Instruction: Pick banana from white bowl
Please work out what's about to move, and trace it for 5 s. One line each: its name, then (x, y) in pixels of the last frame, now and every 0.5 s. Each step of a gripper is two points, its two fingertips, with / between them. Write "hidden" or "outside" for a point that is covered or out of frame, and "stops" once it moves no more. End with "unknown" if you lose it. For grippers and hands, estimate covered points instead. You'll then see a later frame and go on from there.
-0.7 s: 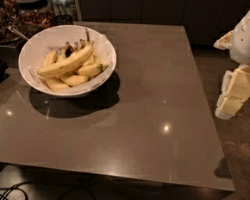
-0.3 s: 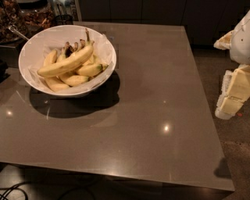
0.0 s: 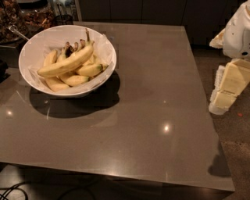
robot gripper: (216, 112)/(211, 45) (197, 105)/(194, 42) (178, 98)/(177, 37) (160, 90)/(160, 31) (142, 82)/(144, 25) (127, 78)/(127, 22) (112, 74)/(110, 19) (100, 71)/(96, 17) (93, 68)/(88, 16) (87, 66)/(80, 17) (82, 69)/(75, 23)

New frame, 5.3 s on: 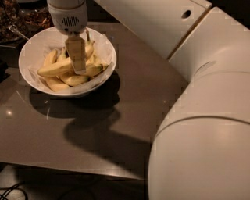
long yellow banana: (68, 63) (68, 63) (68, 63) (68, 63) (69, 63) (69, 63) (70, 62) (74, 61) (73, 60) (76, 61) (77, 71)
robot gripper: (80, 72)/(72, 29) (79, 74)/(70, 33) (79, 75)/(69, 38) (79, 76)/(70, 43) (80, 78)/(72, 50) (80, 76)/(74, 55) (80, 75)/(75, 58) (81, 71)/(78, 57) (81, 71)/(78, 56) (86, 73)/(84, 57) (88, 85)/(89, 67)

